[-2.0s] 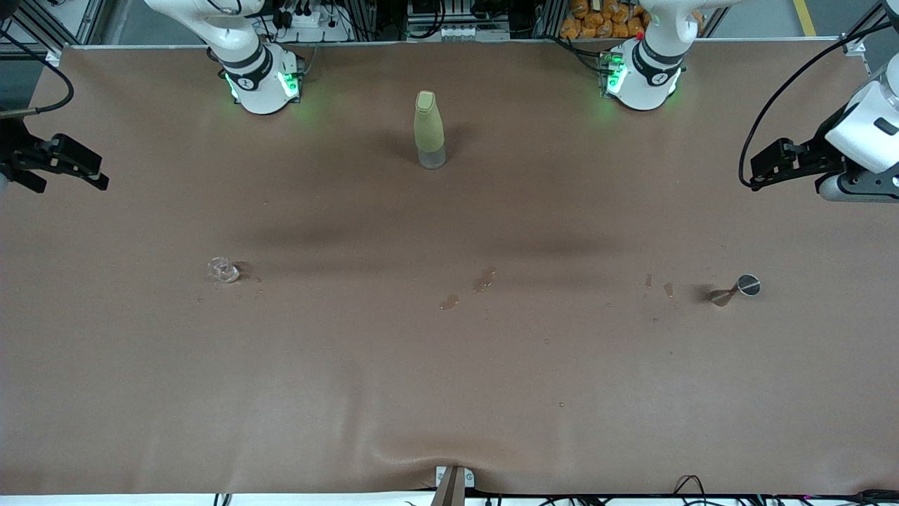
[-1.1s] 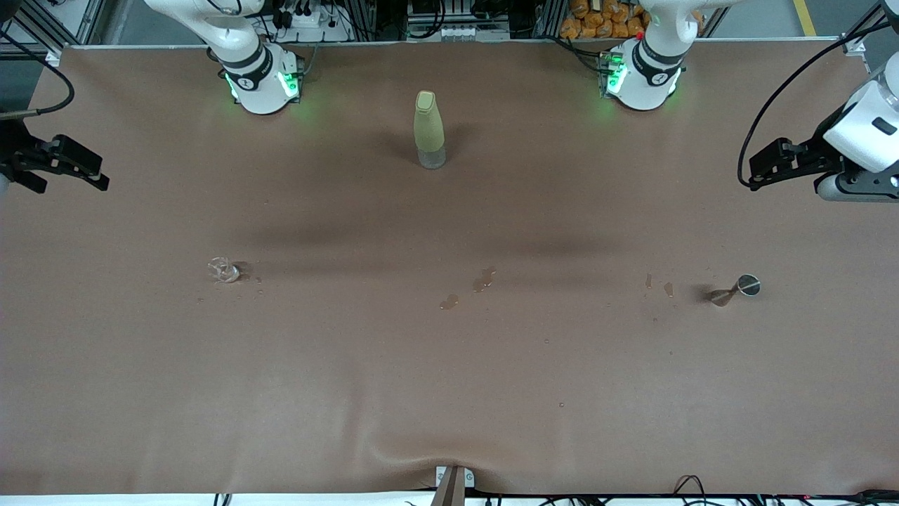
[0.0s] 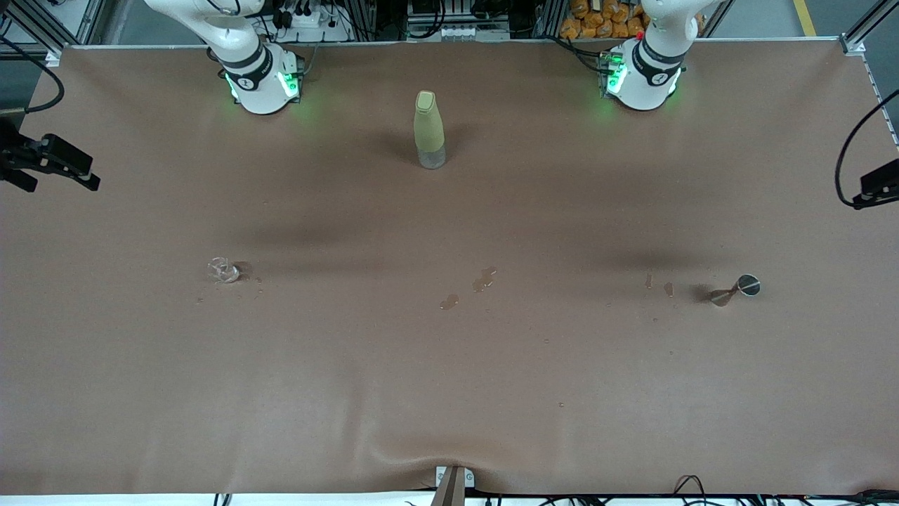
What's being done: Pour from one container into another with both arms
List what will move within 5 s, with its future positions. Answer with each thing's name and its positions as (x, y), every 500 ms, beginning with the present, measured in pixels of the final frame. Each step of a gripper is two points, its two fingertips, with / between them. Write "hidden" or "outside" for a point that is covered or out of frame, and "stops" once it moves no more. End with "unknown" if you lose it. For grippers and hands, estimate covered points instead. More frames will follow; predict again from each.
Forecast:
robot's left gripper: (856, 206)/outside (890, 212)/outside (889, 227)/outside (866, 233)/outside (856, 235)/(890, 258) (815, 261)/(838, 288) (791, 273)/(810, 303) (772, 277)/(789, 307) (753, 269)/(763, 302) (749, 263)/(757, 297) (734, 260)/(740, 295)
robot's right gripper: (38, 187)/(96, 186) (27, 188)/(87, 184) outside/(65, 174) outside/(33, 161) outside outside (29, 234)/(47, 189) (82, 247)/(95, 207) (128, 262)/(139, 226) (158, 267)/(170, 233) (175, 270)/(189, 237)

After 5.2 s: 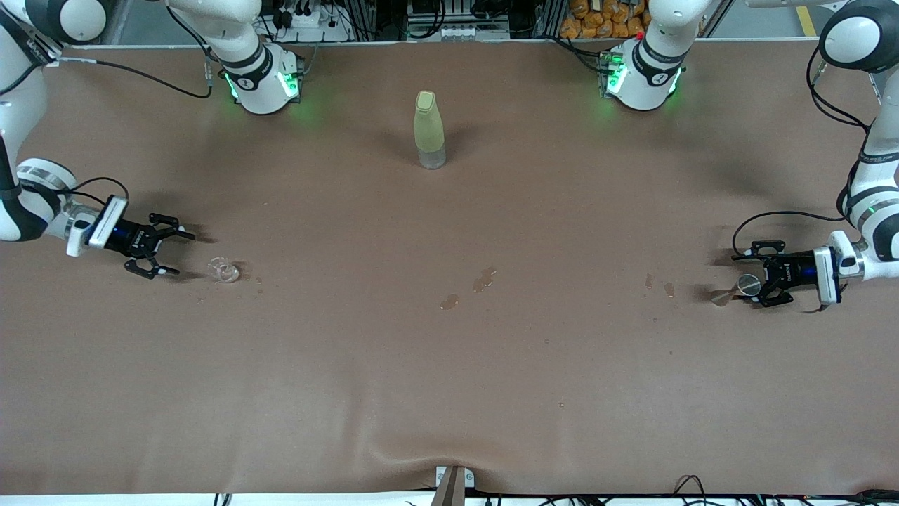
small clear glass: (223, 270) (223, 270) (223, 270) (223, 270) (223, 270) (223, 270) (223, 270) (231, 267) (240, 265) (242, 257) (234, 239)
metal jigger: (736, 291) (736, 291) (736, 291) (736, 291) (736, 291) (736, 291) (736, 291) (737, 292) (739, 294) (736, 298) (709, 308)
robot's left gripper: (734, 261)/(740, 296) (734, 265)/(742, 303) (732, 269)/(743, 307) (728, 275)/(740, 312) (728, 275)/(740, 312) (726, 280)/(736, 309) (726, 286)/(732, 304) (726, 290)/(729, 299) (729, 293)/(732, 301) (727, 295)/(730, 304) (699, 308)/(701, 317)
robot's right gripper: (179, 272)/(194, 240) (189, 277)/(204, 245) (202, 283)/(217, 250) (211, 288)/(226, 256) (222, 293)/(237, 261) (228, 295)/(243, 263) (239, 286)/(244, 275) (250, 281)/(253, 275) (263, 277)/(265, 270) (269, 267)/(271, 260) (265, 245)/(266, 237)

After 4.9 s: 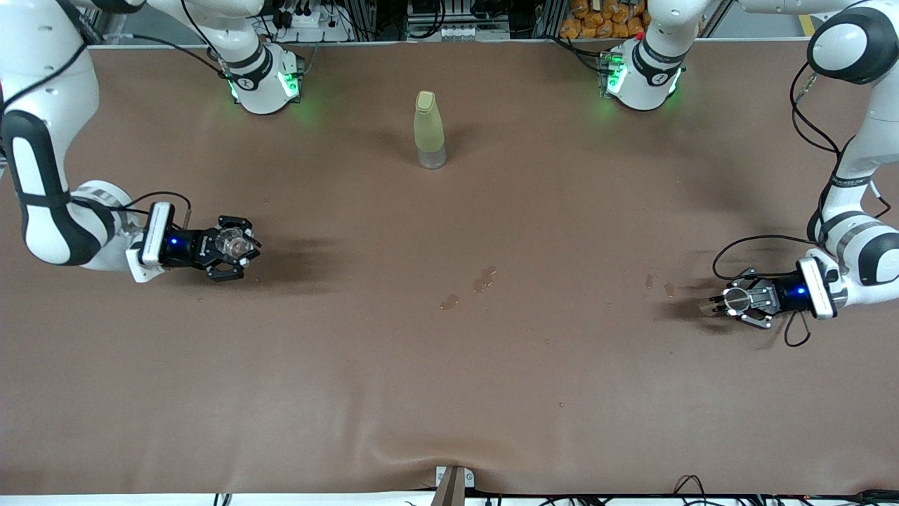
small clear glass: (236, 245) (228, 224) (228, 208) (264, 206) (300, 204) (334, 203) (360, 204) (386, 206) (395, 211) (393, 217) (392, 221)
metal jigger: (726, 302) (669, 322) (610, 335) (544, 317) (478, 299) (420, 282) (408, 269) (397, 257) stops
robot's left gripper: (713, 301)/(715, 310) (657, 323)/(659, 333) (592, 339)/(594, 349) (493, 329)/(495, 338) (437, 307)/(438, 316) (409, 284)/(410, 292) (393, 268)/(394, 276) (384, 253)/(384, 261) (394, 257)/(394, 265) stops
robot's right gripper: (265, 251)/(267, 244) (263, 230)/(264, 221) (260, 213)/(261, 204) (293, 212)/(293, 203) (325, 211)/(325, 202) (371, 209)/(372, 200) (410, 212)/(411, 204) (425, 213)/(426, 204) (423, 219)/(425, 211) (419, 227)/(421, 219) (421, 227)/(422, 220)

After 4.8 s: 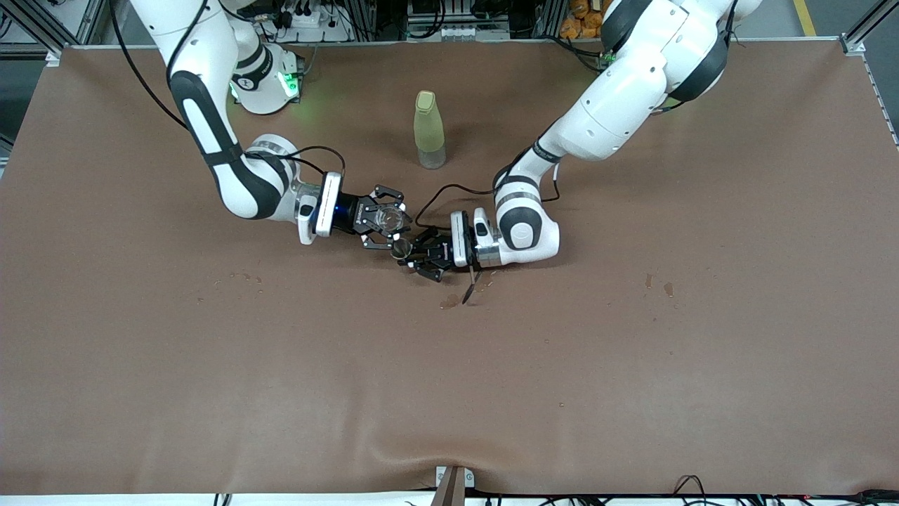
small clear glass: (392, 221) (393, 221) (394, 221) (395, 219) (397, 209) stops
robot's right gripper: (419, 229)/(421, 221) (422, 227)/(423, 219) (423, 226)/(424, 218) (423, 224)/(425, 216) (427, 212)/(428, 204) (429, 200)/(429, 192) stops

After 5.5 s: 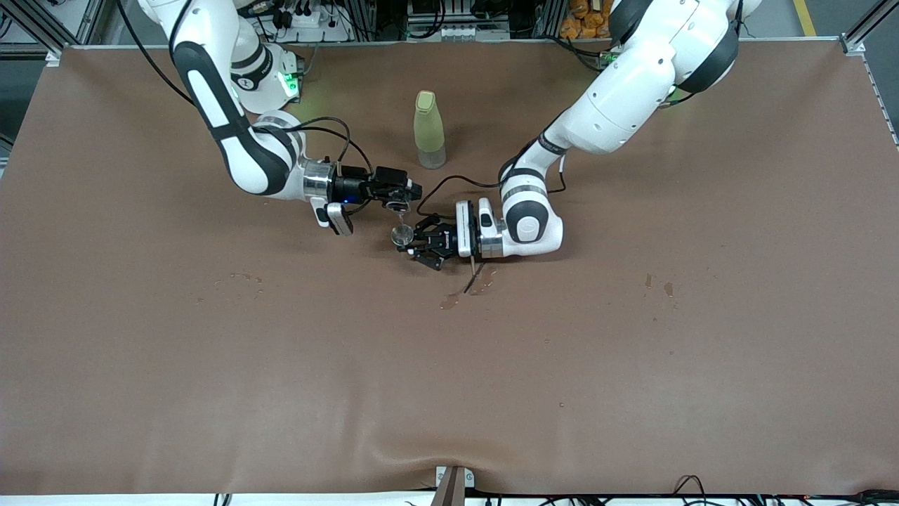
small clear glass: (398, 202) (398, 203) (397, 206) (394, 206) (383, 201) (347, 198) (277, 203) (223, 204) (212, 222) (218, 237) (226, 250)
metal jigger: (403, 240) (402, 237) (400, 236) (400, 235) (401, 237) (424, 252) (485, 261) (619, 250) (692, 248) (695, 257) (684, 269)
robot's left gripper: (397, 240)/(397, 249) (396, 237)/(396, 246) (393, 236)/(394, 245) (392, 236)/(393, 244) (392, 234)/(392, 243) (413, 257)/(414, 266) (473, 263)/(474, 272) (606, 247)/(606, 256) (686, 244)/(687, 253) (685, 257)/(686, 266) (673, 267)/(673, 276)
robot's right gripper: (431, 194)/(430, 190) (430, 194)/(430, 191) (429, 196)/(429, 194) (427, 199)/(427, 197) (417, 196)/(417, 191) (385, 196)/(385, 188) (310, 206)/(310, 197) (253, 211)/(253, 204) (239, 230)/(240, 223) (243, 247)/(243, 241) (251, 256)/(252, 250)

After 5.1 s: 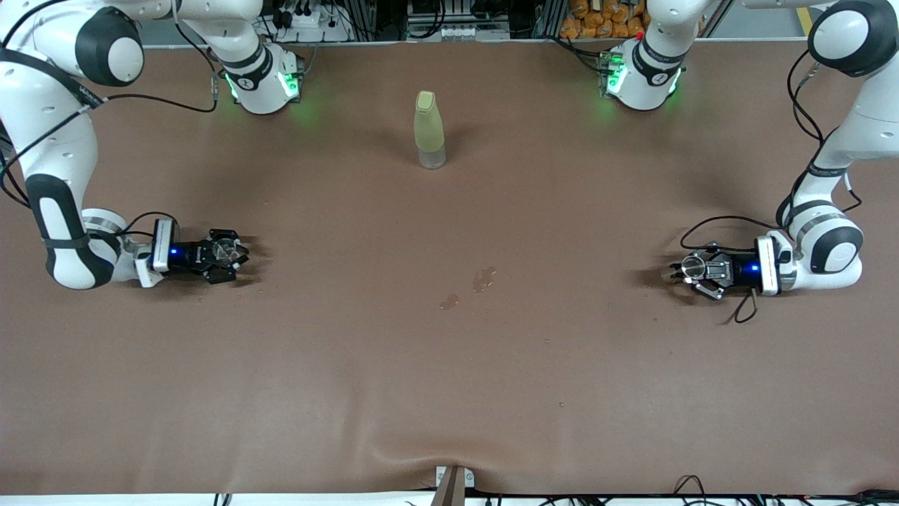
robot's left gripper: (672, 268)/(673, 276) (664, 276)/(664, 284) (674, 279)/(675, 287) (676, 276)/(678, 290) (683, 272)/(687, 297) (702, 276)/(707, 302) (740, 275)/(745, 308) (781, 279)/(784, 312) (834, 278)/(839, 311) (868, 278)/(887, 292) (848, 270)/(893, 274)
robot's right gripper: (252, 257)/(253, 251) (257, 262)/(257, 256) (259, 268)/(259, 256) (256, 275)/(257, 252) (221, 283)/(224, 252) (168, 280)/(171, 242) (98, 256)/(114, 216) (50, 222)/(86, 192) (53, 202)/(103, 184) (51, 197)/(105, 188) (38, 200)/(95, 192)

